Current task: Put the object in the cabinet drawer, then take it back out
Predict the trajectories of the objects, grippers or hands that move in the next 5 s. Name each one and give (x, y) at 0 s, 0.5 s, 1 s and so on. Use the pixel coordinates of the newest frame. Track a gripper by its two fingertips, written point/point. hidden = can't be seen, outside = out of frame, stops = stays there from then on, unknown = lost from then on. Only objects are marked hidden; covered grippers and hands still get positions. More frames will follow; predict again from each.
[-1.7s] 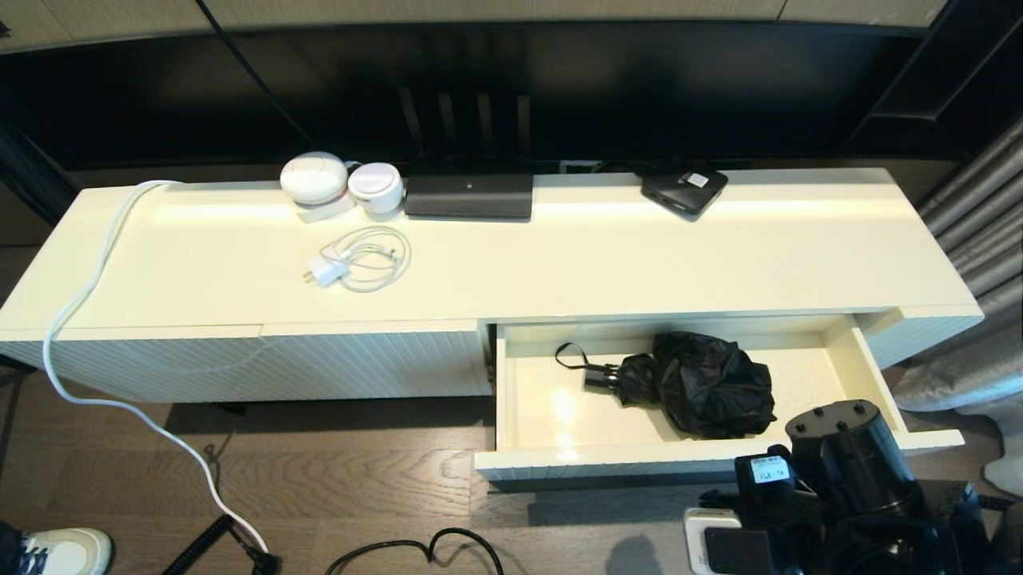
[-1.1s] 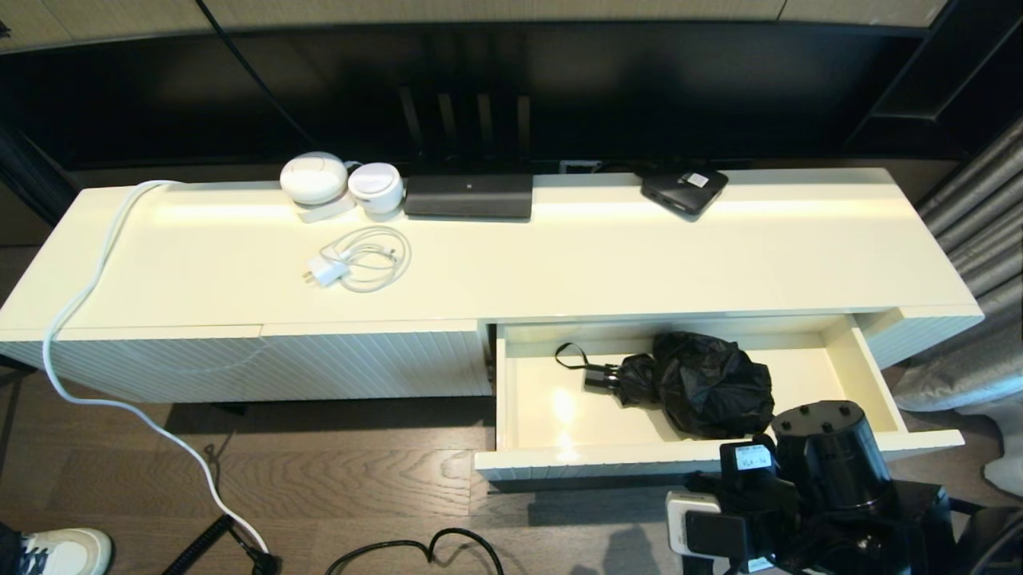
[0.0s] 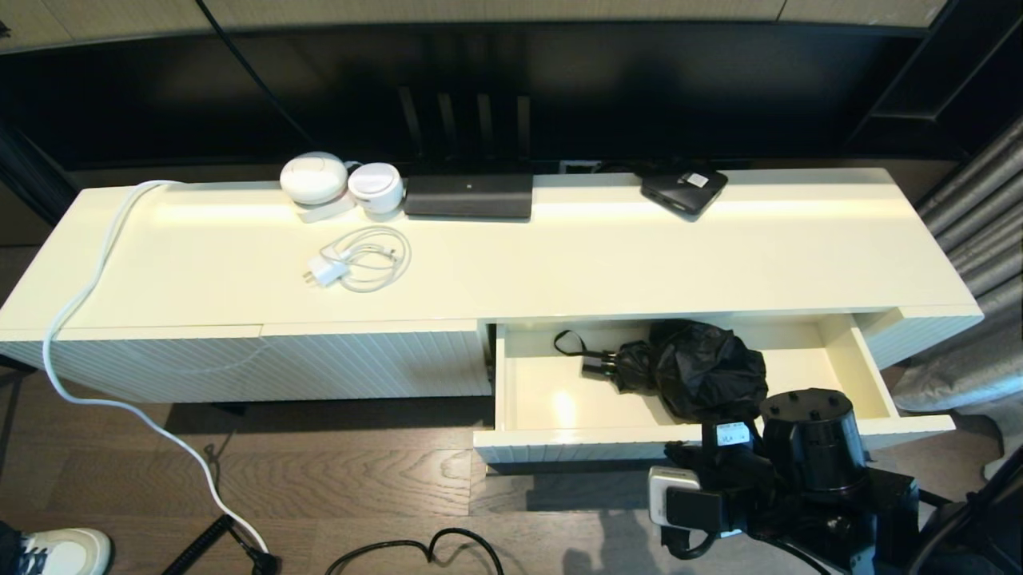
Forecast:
cream cabinet drawer: (697, 387) (693, 373) (689, 359) (685, 346) (681, 336) (678, 325) stops
black folded umbrella: (683, 371) (679, 353) (675, 335) (671, 321) hidden hidden hidden hidden hidden hidden hidden
robot's right gripper: (670, 451)/(670, 449) (674, 427)/(674, 425) (661, 409)/(662, 407) (660, 389)/(660, 387) (651, 366)/(652, 365) (643, 349)/(643, 347) (642, 343)/(642, 341) (644, 344)/(645, 342) (693, 378)/(693, 376) (849, 433)/(849, 431) (980, 546)/(979, 543)

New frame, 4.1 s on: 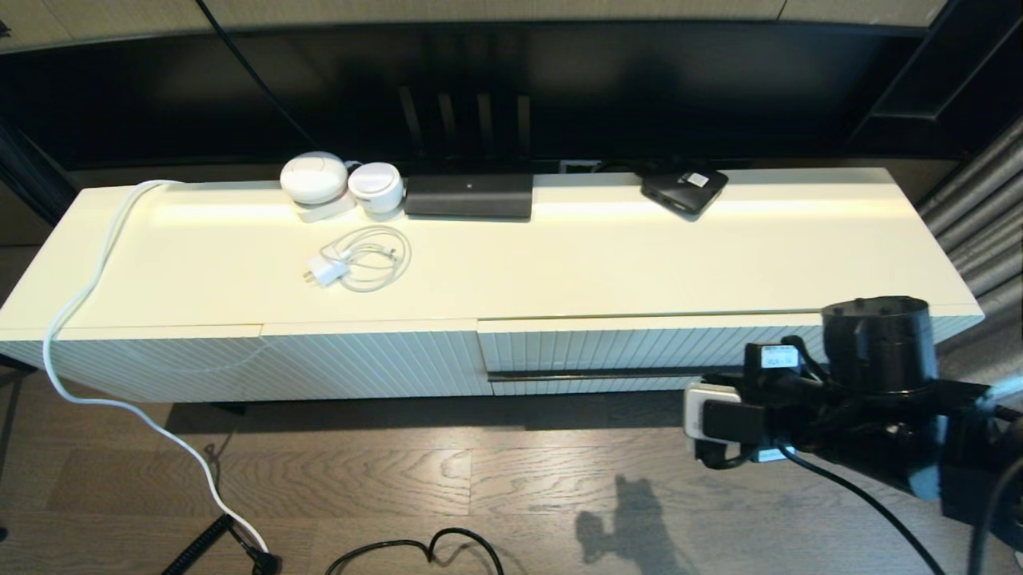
robot's right gripper: (706, 383)/(706, 381) (877, 451)/(877, 448) (977, 550)/(977, 545) (922, 562)/(913, 482) (775, 489)/(770, 402) (711, 480)/(709, 398) (675, 461)/(675, 385) (661, 462)/(661, 390) (651, 460)/(653, 390) (641, 450)/(643, 383) (637, 440)/(641, 376)

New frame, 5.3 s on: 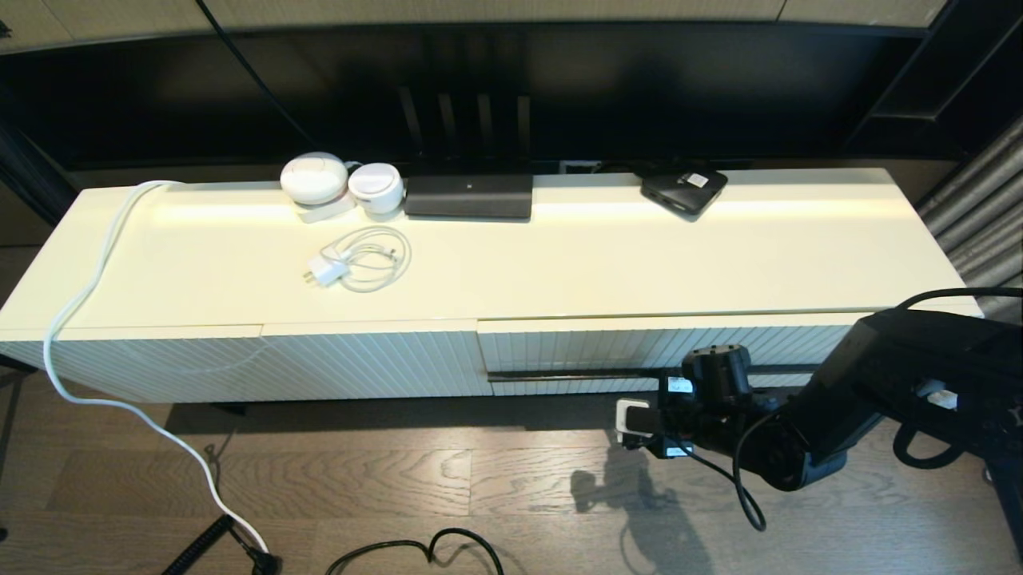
cream cabinet drawer: (676, 318) (676, 318) (676, 318) (677, 321) (680, 332) (685, 346) stops
black folded umbrella: hidden hidden hidden hidden (666, 301) (671, 319) stops
robot's right gripper: (637, 439)/(640, 376) (637, 434)/(640, 372) (637, 431)/(639, 370) (639, 443)/(640, 381) (646, 463)/(643, 399) (659, 494)/(653, 426) (670, 497)/(663, 423) (720, 492)/(716, 434) (808, 480)/(808, 477) (760, 407)/(760, 405) (706, 386)/(706, 384)

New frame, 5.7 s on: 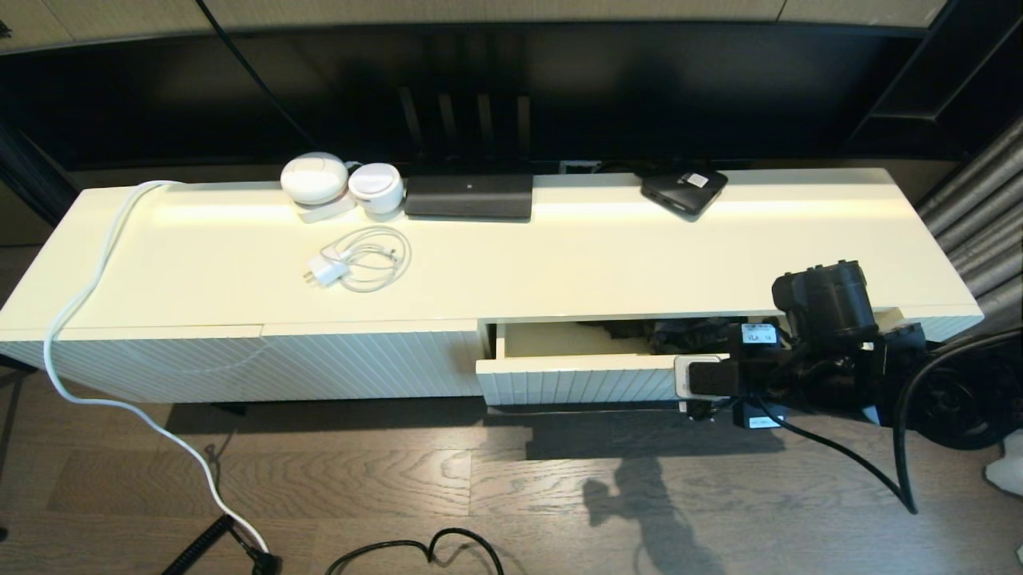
cream cabinet drawer: (683, 342) (683, 342) (684, 346) (686, 351) (688, 357) (691, 371) (695, 382) (698, 393) (701, 404) stops
black folded umbrella: (670, 315) (670, 315) (671, 319) (672, 323) (674, 330) (678, 346) (682, 361) (685, 374) (688, 388) stops
robot's right gripper: (705, 373)/(705, 372) (700, 358)/(700, 356) (691, 347)/(691, 346) (690, 349)/(690, 347) (694, 372)/(694, 370) (700, 399)/(700, 397) (712, 433)/(712, 431) (729, 463)/(728, 461) (736, 464)/(736, 462) (764, 426)/(764, 424) (815, 452)/(813, 419)

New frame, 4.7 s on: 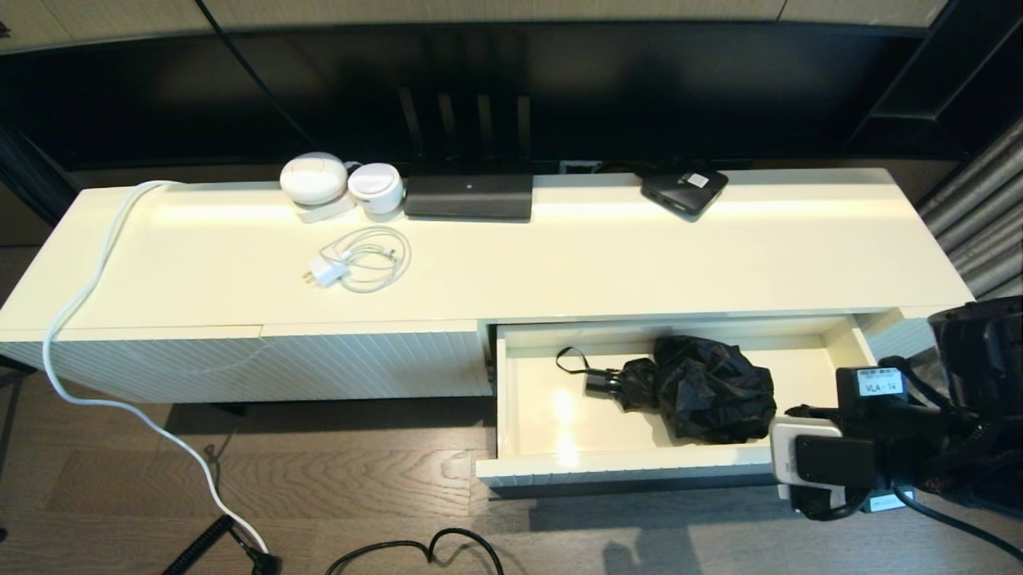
robot's right gripper: (790, 422)/(789, 420) (799, 451)/(796, 393) (725, 443)/(716, 367) (714, 446)/(703, 368) (718, 450)/(706, 373) (711, 456)/(698, 381) (719, 464)/(702, 388) (734, 488)/(712, 407) (731, 467)/(723, 441) (729, 434)/(729, 432) (755, 427)/(754, 425)

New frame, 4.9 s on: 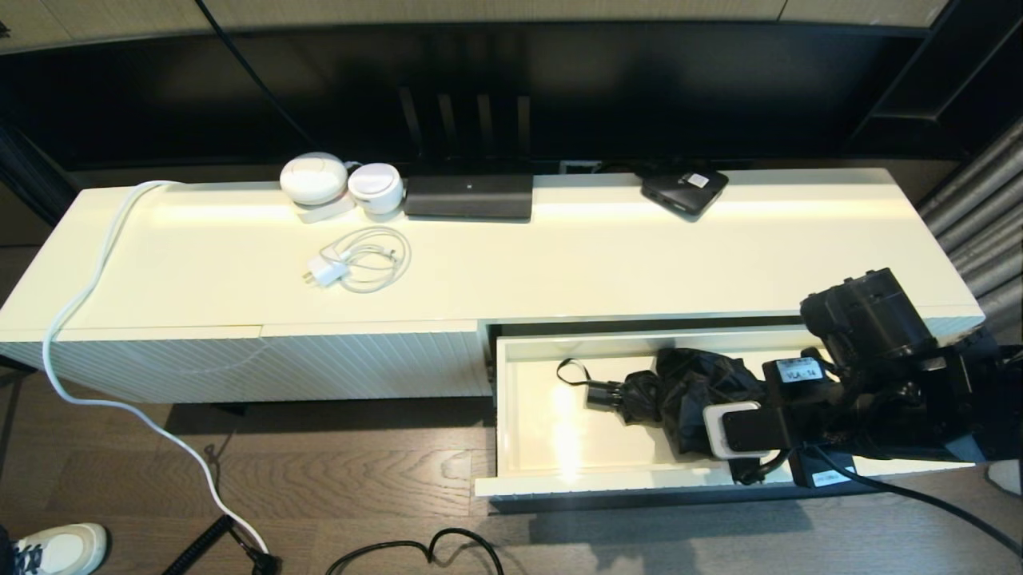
robot's right gripper: (750, 427)/(749, 425) (771, 441)/(758, 393) (739, 451)/(719, 380) (738, 462)/(715, 387) (726, 467)/(704, 393) (718, 466)/(697, 393) (717, 454)/(698, 381) (719, 443)/(700, 371) (706, 437)/(690, 367) stops

